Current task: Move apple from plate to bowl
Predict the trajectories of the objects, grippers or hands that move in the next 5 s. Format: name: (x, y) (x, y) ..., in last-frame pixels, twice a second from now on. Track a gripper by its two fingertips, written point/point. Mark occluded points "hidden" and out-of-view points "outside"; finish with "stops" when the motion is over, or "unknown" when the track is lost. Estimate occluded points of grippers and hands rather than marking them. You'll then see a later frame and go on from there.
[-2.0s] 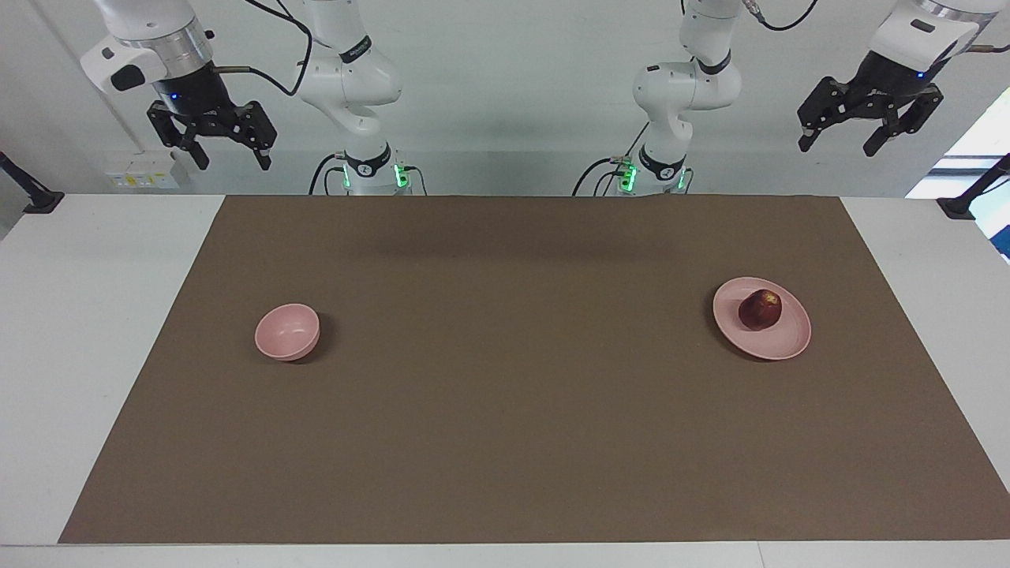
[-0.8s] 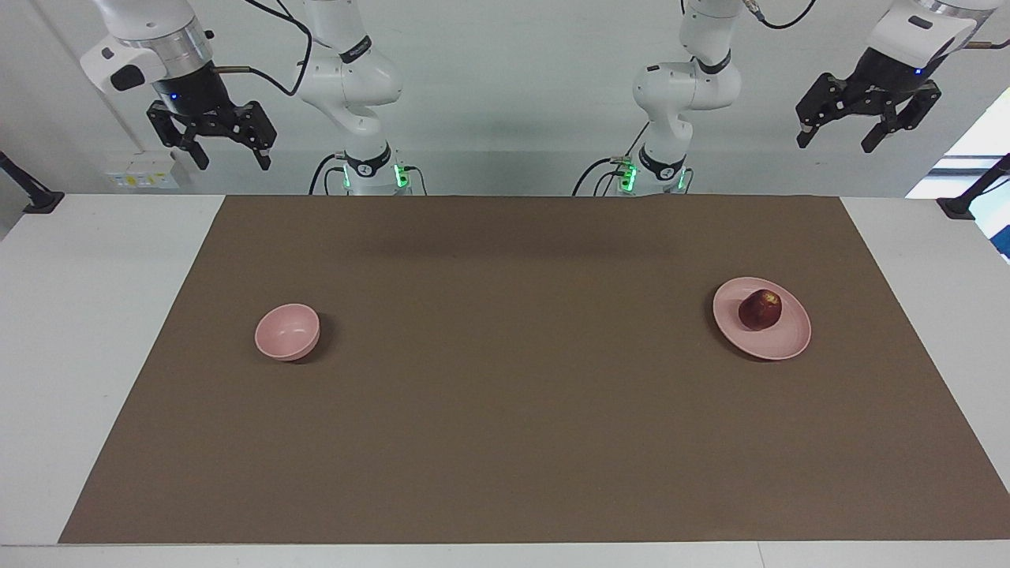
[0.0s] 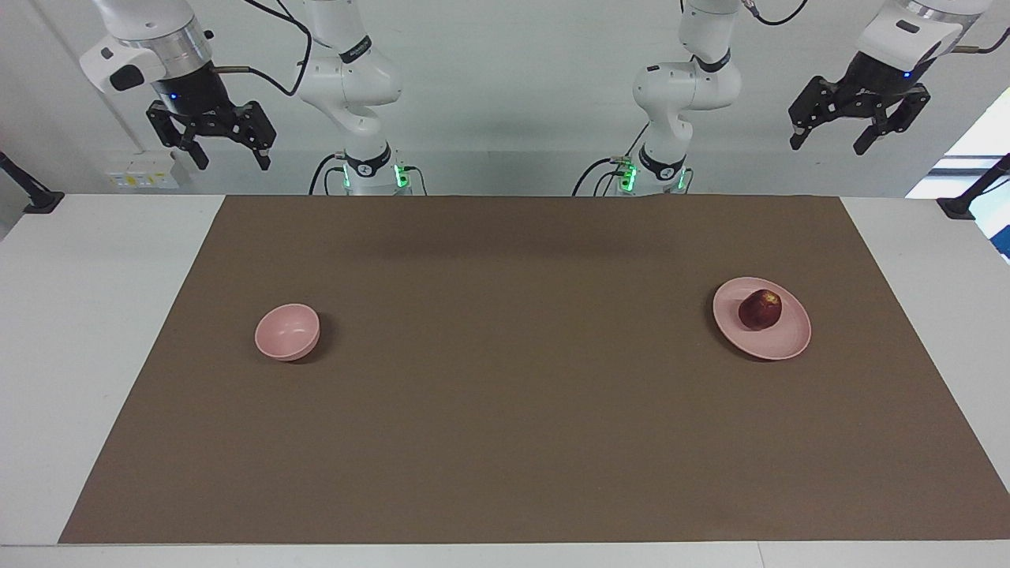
dark red apple: (761, 309) (761, 309) (761, 309) (761, 309) (761, 309) (761, 309) (761, 309) (761, 309) (759, 306) (739, 285) (667, 261)
robot's left gripper: (798, 144)/(857, 148) (798, 145)/(858, 149) (797, 149)/(856, 153) (779, 208)/(835, 211) (760, 271)/(809, 273) (751, 300)/(795, 300) (752, 305)/(795, 307) (745, 307)/(785, 309) (747, 309)/(779, 311) (728, 283)/(759, 288) (660, 253)/(683, 263)
robot's right gripper: (207, 165)/(264, 166) (207, 165)/(264, 166) (207, 165)/(264, 166) (207, 165)/(264, 166) (206, 165)/(264, 166) (206, 165)/(263, 166) (206, 165)/(263, 166) (207, 165)/(264, 166) (208, 165)/(265, 166) (223, 168)/(281, 167) (240, 188)/(295, 184)

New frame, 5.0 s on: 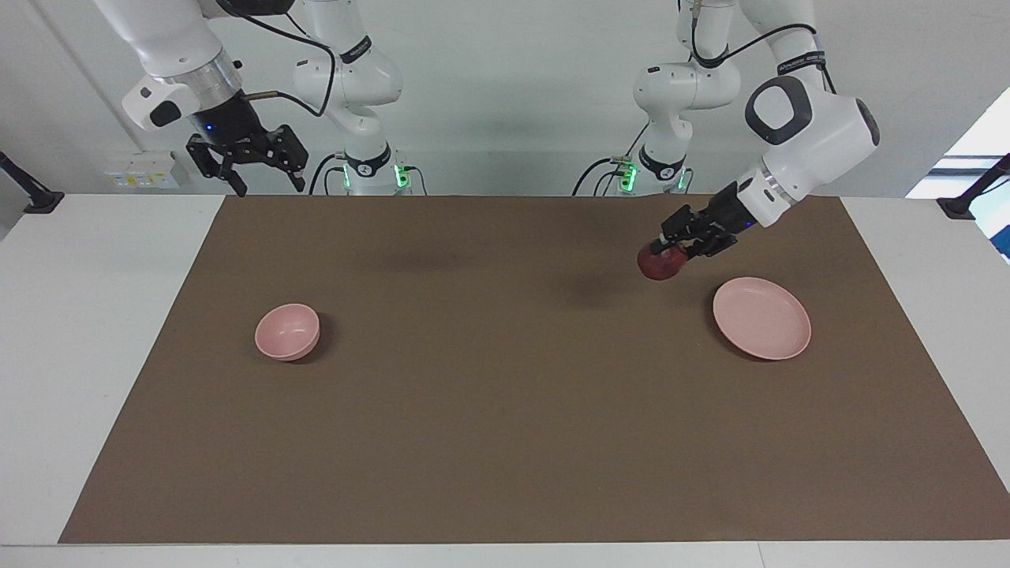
dark red apple: (661, 259) (586, 241) (532, 230) (507, 223) (503, 219) (501, 218) (500, 218) stops
robot's left gripper: (654, 252)/(676, 261) (582, 231)/(596, 245) (516, 216)/(528, 233) (500, 207)/(513, 225) (499, 204)/(511, 223) (498, 204)/(511, 223) (495, 203)/(508, 222) (495, 202)/(508, 221) stops
robot's right gripper: (246, 192)/(300, 187) (316, 228)/(356, 226) (402, 234)/(430, 242) (434, 230)/(451, 249) (461, 220)/(484, 238) (464, 215)/(487, 233) (485, 208)/(511, 223) (484, 208)/(509, 224) (479, 213)/(502, 229) (483, 215)/(503, 229) (470, 220)/(489, 234)

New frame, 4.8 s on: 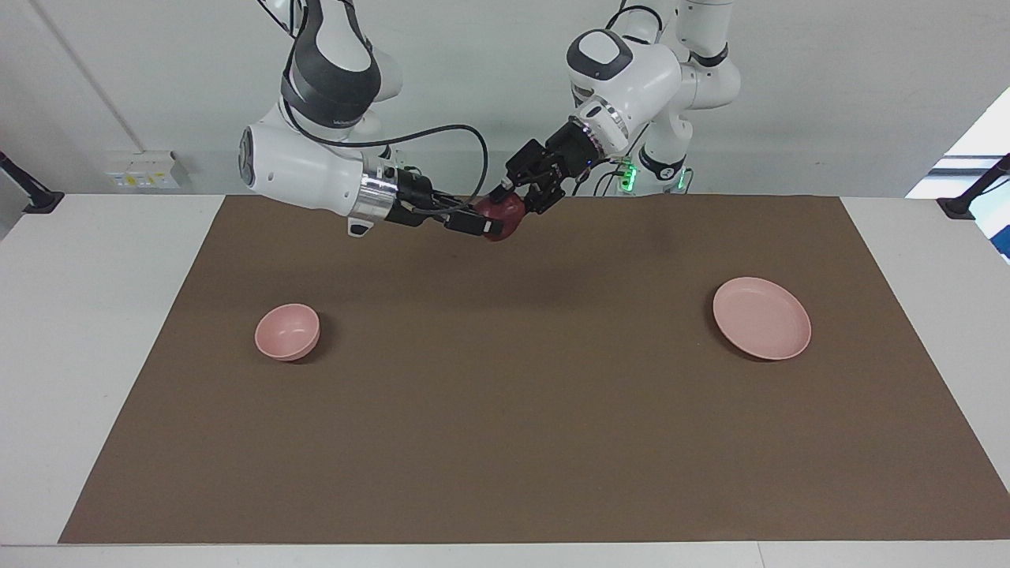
dark red apple: (499, 216) (480, 228) (429, 251) (350, 286) (287, 316) (282, 324) (280, 329) (280, 330) stops
robot's left gripper: (494, 200)/(507, 220) (496, 192)/(513, 219) (513, 205)/(534, 232) (543, 227)/(570, 250) (593, 244)/(628, 257) (690, 253)/(735, 256) (758, 200)/(813, 202) (776, 176)/(835, 178) (774, 164)/(833, 165) (775, 166)/(834, 166) (784, 170)/(843, 171)
robot's right gripper: (480, 214)/(500, 228) (461, 225)/(480, 239) (405, 249)/(432, 260) (321, 282)/(359, 286) (263, 322)/(305, 321) (259, 327)/(299, 324) (259, 334)/(299, 331) (260, 333)/(298, 331) (263, 336)/(301, 334) stops

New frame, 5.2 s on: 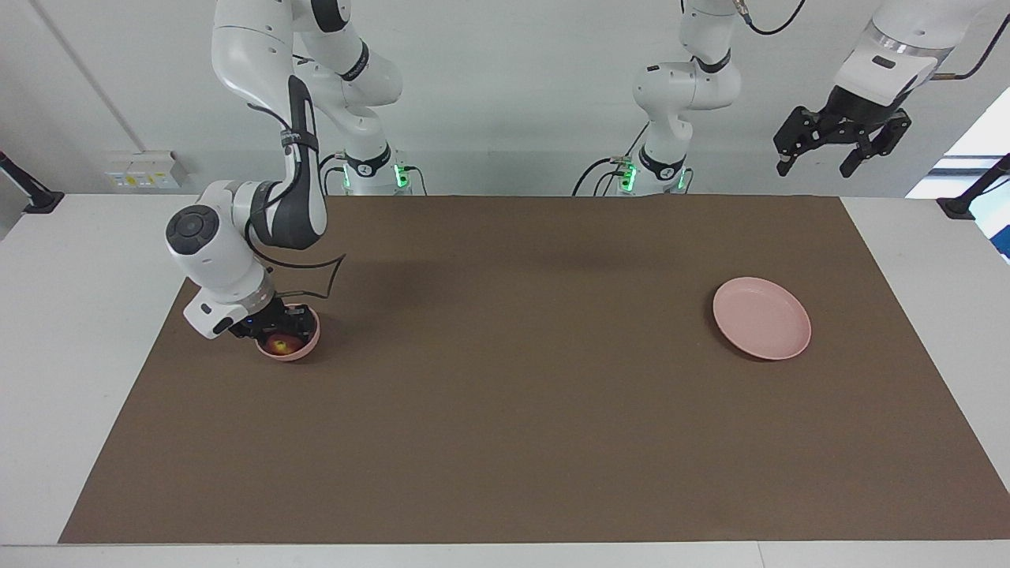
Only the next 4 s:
robot's right gripper: (267, 341)/(304, 338) (267, 341)/(304, 338) (265, 340)/(305, 337) (262, 340)/(308, 336) (253, 336)/(301, 333) (253, 282)/(305, 283) (227, 213)/(284, 215) (214, 159)/(274, 161) (220, 161)/(279, 163)

